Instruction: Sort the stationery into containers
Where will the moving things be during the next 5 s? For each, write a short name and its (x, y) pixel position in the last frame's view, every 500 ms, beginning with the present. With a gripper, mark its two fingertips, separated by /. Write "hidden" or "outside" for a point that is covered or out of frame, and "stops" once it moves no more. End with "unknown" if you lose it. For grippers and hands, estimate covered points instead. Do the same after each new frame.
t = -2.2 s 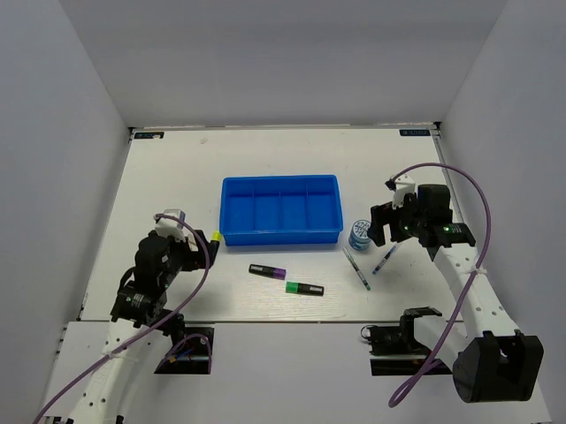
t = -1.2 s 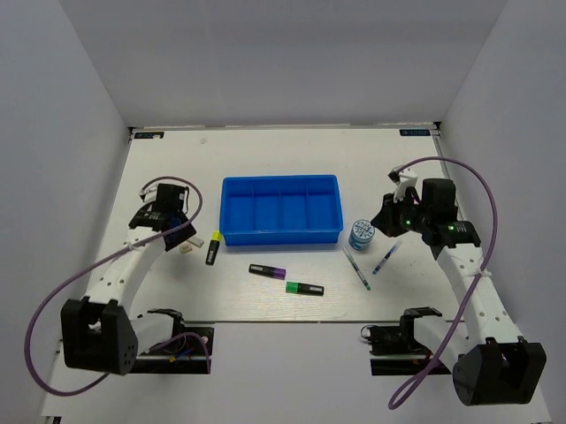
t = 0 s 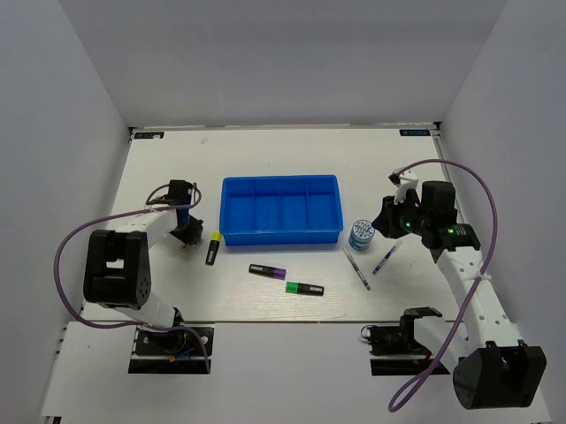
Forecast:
grey rectangular eraser: (195, 241) (203, 216) (234, 202) (236, 215) stops
small tan eraser: (185, 247) (185, 247) (185, 247) (185, 247) (185, 247) (185, 247) (183, 245) (185, 237) (199, 214) (233, 201) (234, 203)
robot's left gripper: (195, 240)/(196, 238) (198, 203)/(200, 202) (235, 203)/(238, 202) (235, 201)/(235, 201) (170, 233)/(179, 225) (179, 254)/(192, 242) (178, 253)/(191, 241) (180, 250)/(187, 243) (193, 215)/(201, 209) (234, 198)/(244, 193) (229, 195)/(246, 188)
robot's right gripper: (373, 223)/(377, 222) (372, 224)/(379, 221) (373, 224)/(380, 221) (371, 225)/(383, 220) (371, 225)/(383, 220) (371, 225)/(383, 220) (371, 225)/(383, 220) (371, 225)/(384, 220) (374, 224)/(382, 221) (370, 226)/(390, 219) (361, 234)/(381, 223)

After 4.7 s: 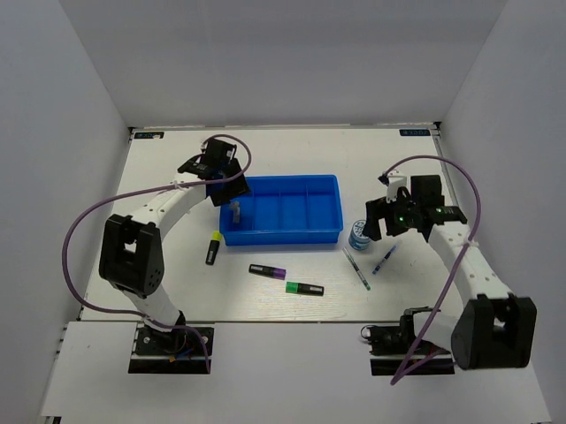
round blue jar with patterned lid: (361, 235) (361, 235) (361, 235) (346, 210) (313, 198) (271, 197) (269, 204) stops
robot's left gripper: (230, 201)/(247, 194) (218, 200)/(236, 194) (196, 238)/(216, 234) (187, 257)/(206, 253) (185, 261)/(203, 255) (186, 264)/(204, 258) (187, 265)/(205, 259) (193, 263)/(209, 258) (201, 246)/(217, 244) (204, 252)/(216, 251) (199, 254)/(207, 253)
robot's right gripper: (364, 232)/(387, 223) (357, 239)/(373, 226) (352, 238)/(364, 227) (360, 231)/(373, 216) (287, 198)/(292, 182) (263, 204)/(267, 188) (263, 209)/(267, 193) (261, 210)/(266, 190) (271, 207)/(278, 186) (291, 210)/(301, 190) (306, 205)/(308, 203)

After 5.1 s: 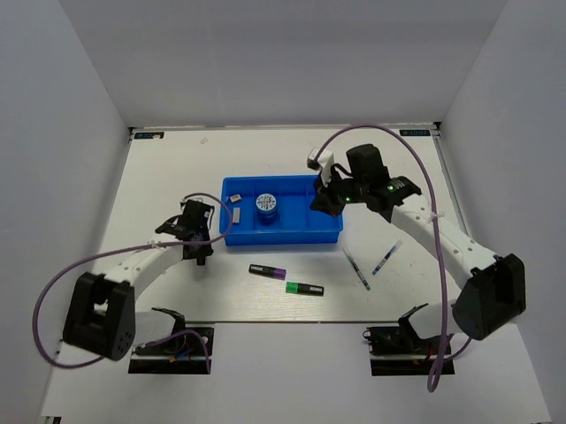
yellow-capped highlighter: (203, 248) (243, 188) (292, 198) (295, 213) stops
green-capped highlighter: (305, 289) (305, 289) (305, 289) (305, 289) (305, 289) (303, 285) hidden hidden (296, 187) (289, 210) (288, 212)
robot's left gripper: (197, 253)/(205, 252) (239, 196)/(247, 195) (288, 203)/(296, 203) (285, 202)/(303, 203) (231, 199)/(250, 197) (195, 251)/(212, 249) (229, 263)/(247, 271) (249, 263)/(256, 276) (260, 258)/(266, 274) (265, 262)/(268, 279) (270, 265)/(272, 275)
robot's right gripper: (310, 207)/(310, 207) (321, 258)/(325, 245) (327, 285)/(330, 269) (324, 291)/(323, 272) (315, 299)/(312, 281) (302, 285)/(301, 279) (319, 266)/(320, 259) (315, 207)/(320, 201) (295, 189)/(301, 187) (281, 199)/(298, 196) (293, 189)/(310, 187)

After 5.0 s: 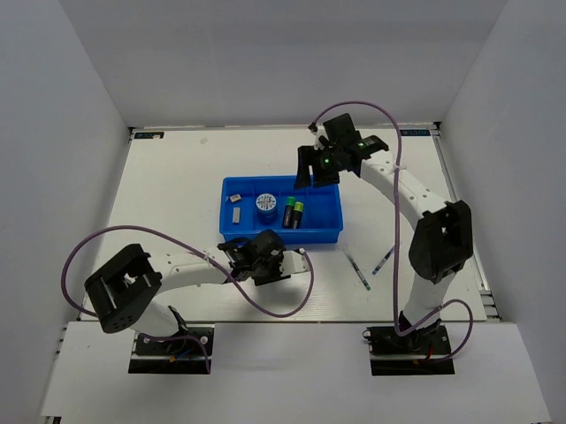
blue pen: (386, 257) (386, 257) (386, 257) (386, 257) (386, 257) (386, 257) (386, 257) (387, 257) (387, 256) (361, 202) (322, 194)
robot's left gripper: (270, 267)/(272, 277) (272, 279)/(274, 286) (300, 229)/(303, 237) (299, 180)/(306, 185) (287, 189)/(293, 192) (282, 195)/(298, 200) (289, 194)/(305, 200) (260, 222)/(284, 233) (257, 246)/(280, 259) (264, 259)/(287, 269) (288, 270)/(310, 281)
robot's right gripper: (296, 187)/(313, 186) (313, 194)/(330, 193) (341, 221)/(359, 217) (371, 226)/(383, 224) (379, 232)/(388, 234) (379, 233)/(393, 236) (380, 249)/(394, 252) (381, 256)/(392, 259) (388, 257)/(388, 257) (361, 204)/(361, 204) (322, 196)/(322, 196)

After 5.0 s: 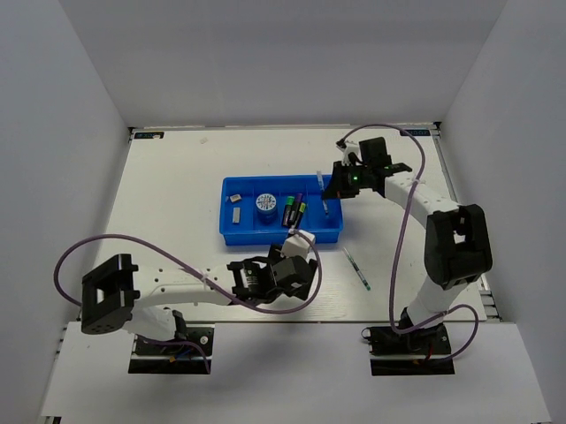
blue pen: (323, 193) (313, 209) stops
green pen: (356, 269) (356, 269) (356, 269) (356, 269) (356, 269) (358, 268) (355, 257) (332, 212) (316, 204) (326, 210) (326, 210)
robot's left gripper: (286, 270)/(309, 281) (328, 271)/(329, 271) (331, 264)/(354, 270) (234, 254)/(262, 258) (198, 258)/(226, 260) (187, 258)/(215, 258) (185, 256)/(213, 256) (184, 254)/(213, 255) (181, 253)/(210, 254) (192, 247)/(192, 247) (190, 239)/(222, 247)
robot's right gripper: (323, 196)/(323, 196) (329, 188)/(329, 188) (368, 223)/(380, 218) (353, 274)/(360, 268) (354, 271)/(361, 266) (360, 268)/(360, 268) (354, 253)/(354, 253) (325, 205)/(325, 205) (319, 196)/(325, 195) (331, 200)/(356, 190) (361, 221)/(388, 210)

